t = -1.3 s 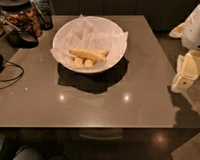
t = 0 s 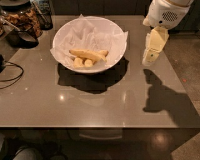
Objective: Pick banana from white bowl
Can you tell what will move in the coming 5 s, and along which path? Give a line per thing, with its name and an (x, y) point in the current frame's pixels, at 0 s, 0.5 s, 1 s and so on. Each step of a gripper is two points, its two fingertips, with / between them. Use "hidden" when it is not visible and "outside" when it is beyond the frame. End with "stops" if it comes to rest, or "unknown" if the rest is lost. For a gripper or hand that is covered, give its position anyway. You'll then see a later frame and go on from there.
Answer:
robot gripper: (146, 64)/(144, 23) (132, 62)/(134, 24) (118, 59)/(123, 24) (106, 55)/(112, 22) (99, 51)/(106, 20) (95, 51)/(103, 20) (94, 52)/(101, 23) (94, 55)/(102, 26) (94, 56)/(102, 27) (94, 57)/(102, 28) (95, 58)/(103, 30)

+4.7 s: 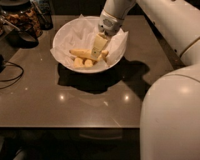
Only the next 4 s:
yellow banana: (88, 55) (88, 55) (88, 55) (88, 55) (88, 55) (88, 55) (90, 51) (91, 46) (92, 46)
robot gripper: (94, 57)/(102, 29) (95, 58)/(102, 31) (94, 61)/(101, 35) (94, 62)/(100, 41) (95, 62)/(99, 49) (95, 61)/(98, 52) (97, 56)/(100, 47) (99, 52)/(101, 43) (101, 52)/(103, 43)

